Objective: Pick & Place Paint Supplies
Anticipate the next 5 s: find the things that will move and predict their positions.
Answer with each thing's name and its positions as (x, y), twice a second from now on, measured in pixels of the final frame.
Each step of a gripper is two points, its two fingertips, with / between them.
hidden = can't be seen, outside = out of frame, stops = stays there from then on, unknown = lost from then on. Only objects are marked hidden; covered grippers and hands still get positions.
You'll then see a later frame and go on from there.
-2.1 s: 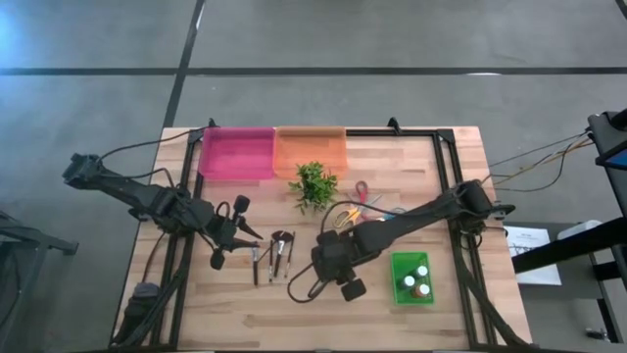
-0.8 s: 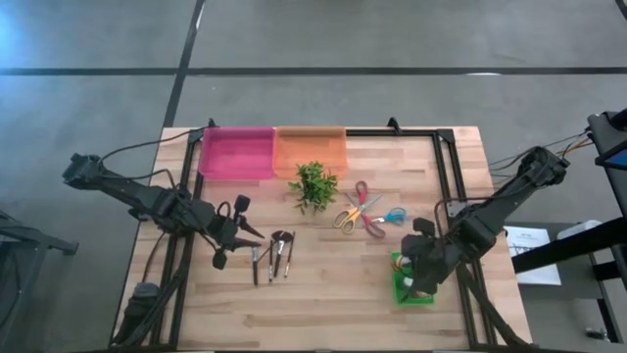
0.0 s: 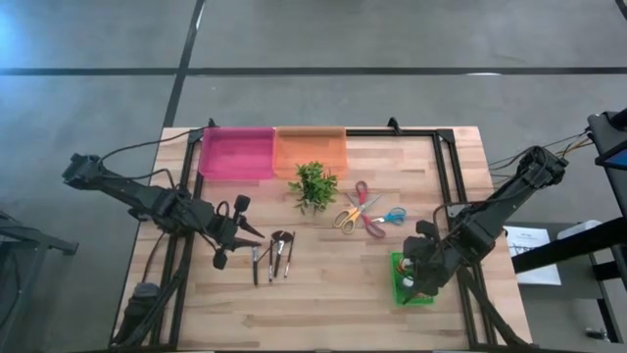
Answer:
robot's right gripper: (406, 266)/(406, 259) (406, 269)/(406, 262) (406, 271)/(406, 264) (406, 272)/(407, 263) (406, 277)/(406, 260) (402, 271)/(403, 254) (393, 253)/(395, 235) (375, 238)/(379, 222) (369, 233)/(375, 220) (363, 240)/(369, 227) (373, 240)/(379, 227)

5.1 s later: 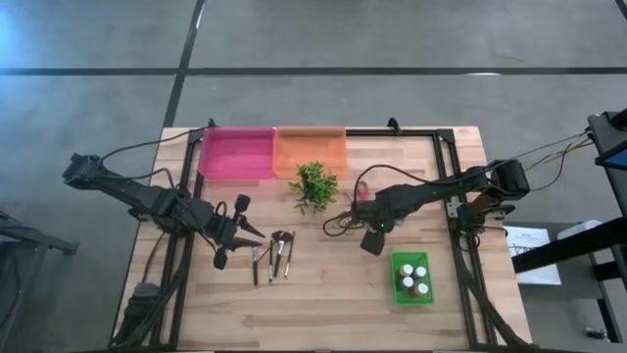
robot's right gripper: (372, 240)/(378, 227) (370, 240)/(376, 228) (360, 240)/(365, 227) (353, 241)/(352, 226) (352, 238)/(352, 222) (365, 217)/(368, 203) (372, 211)/(372, 205) (371, 207)/(371, 200) stops

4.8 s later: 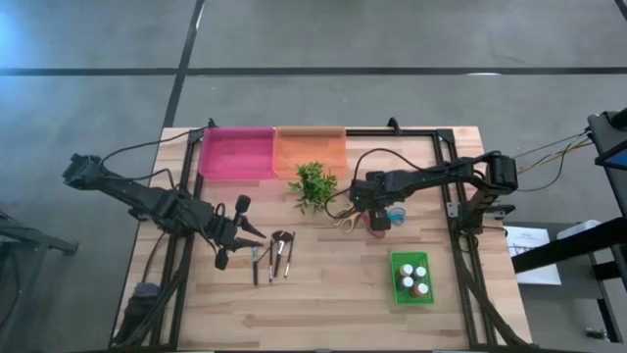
yellow-handled scissors: (353, 215) (352, 210) (352, 209) (353, 210) (347, 220) (329, 238) (328, 248) (325, 254) (323, 256) stops
robot's left gripper: (266, 238)/(263, 245) (266, 238)/(263, 245) (266, 238)/(263, 245) (266, 238)/(263, 245) (268, 238)/(265, 245) (290, 251)/(288, 257) (298, 258)/(297, 262) stops
robot's right gripper: (373, 211)/(372, 198) (373, 208)/(373, 205) (373, 208)/(373, 206) (373, 209)/(373, 207) (370, 217)/(369, 215) (350, 233)/(349, 230) (353, 239)/(352, 237) (348, 245)/(347, 243) (344, 247)/(343, 245) stops

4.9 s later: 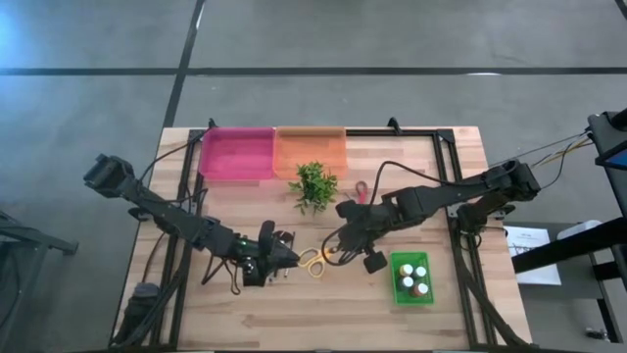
yellow-handled scissors: (321, 259) (319, 260) (316, 259) (312, 256) (305, 236) (297, 217) (282, 190) (256, 166) (243, 162) (245, 159) (252, 160)
robot's left gripper: (300, 260)/(298, 265) (300, 263)/(298, 268) (301, 259)/(300, 264) (302, 261)/(301, 262) (301, 253)/(301, 254) (291, 235)/(290, 237) (273, 195)/(274, 196) (254, 169)/(255, 170) (241, 159)/(242, 161) (239, 153)/(246, 160) (245, 147)/(256, 158)
robot's right gripper: (342, 249)/(341, 247) (337, 248)/(336, 246) (334, 249)/(333, 247) (332, 251)/(330, 246) (330, 253)/(322, 234) (337, 261)/(328, 240) (341, 266)/(333, 245) (340, 261)/(335, 240) stops

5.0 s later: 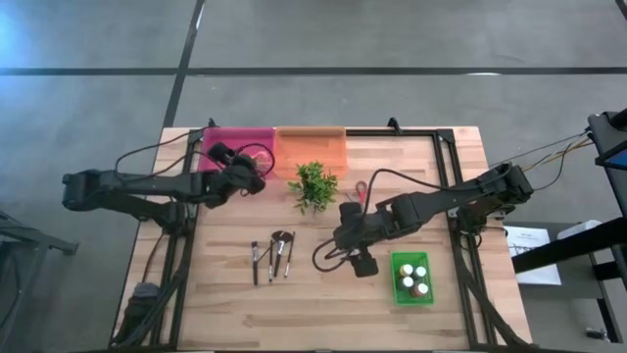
red-handled scissors: (364, 209) (364, 209) (364, 209) (364, 209) (364, 209) (364, 209) (365, 208) (371, 208) (372, 214) (370, 218) (366, 224)
robot's left gripper: (245, 147)/(256, 158) (280, 199)/(276, 216) stops
robot's right gripper: (341, 258)/(337, 237) (361, 246)/(359, 226) (350, 222)/(360, 209) (354, 216)/(367, 206) (354, 213)/(368, 206) (353, 216)/(366, 209) (351, 217)/(363, 209) (365, 211)/(366, 210) (373, 214)/(373, 214) (371, 219)/(371, 219) (364, 221)/(365, 221)

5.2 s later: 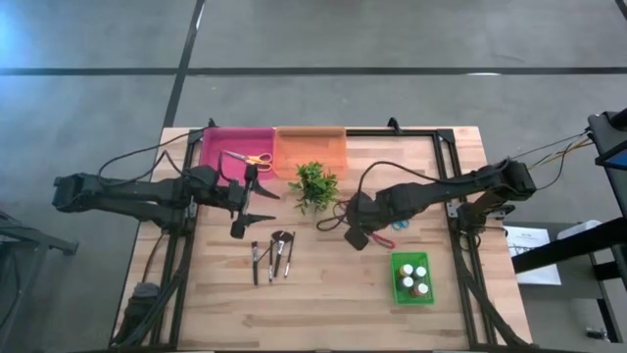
red-handled scissors: (364, 227) (351, 235) (336, 240) (329, 239) (325, 236) (304, 212) (280, 190) (256, 168) (240, 154) (236, 153) (232, 152)
robot's left gripper: (280, 200)/(276, 219) (287, 208)/(282, 227) (302, 207)/(297, 226) (310, 209)/(305, 227) (305, 222)/(304, 224) (289, 208)/(289, 210) (258, 192)/(258, 194) (231, 163)/(232, 165) (227, 158)/(229, 159) (226, 151)/(228, 152) (212, 143)/(227, 149)
robot's right gripper: (361, 225)/(361, 224) (346, 234)/(346, 233) (330, 240)/(330, 240) (324, 240)/(324, 239) (324, 233)/(324, 233) (326, 238)/(326, 237) (334, 260)/(337, 248) (337, 269)/(341, 253) stops

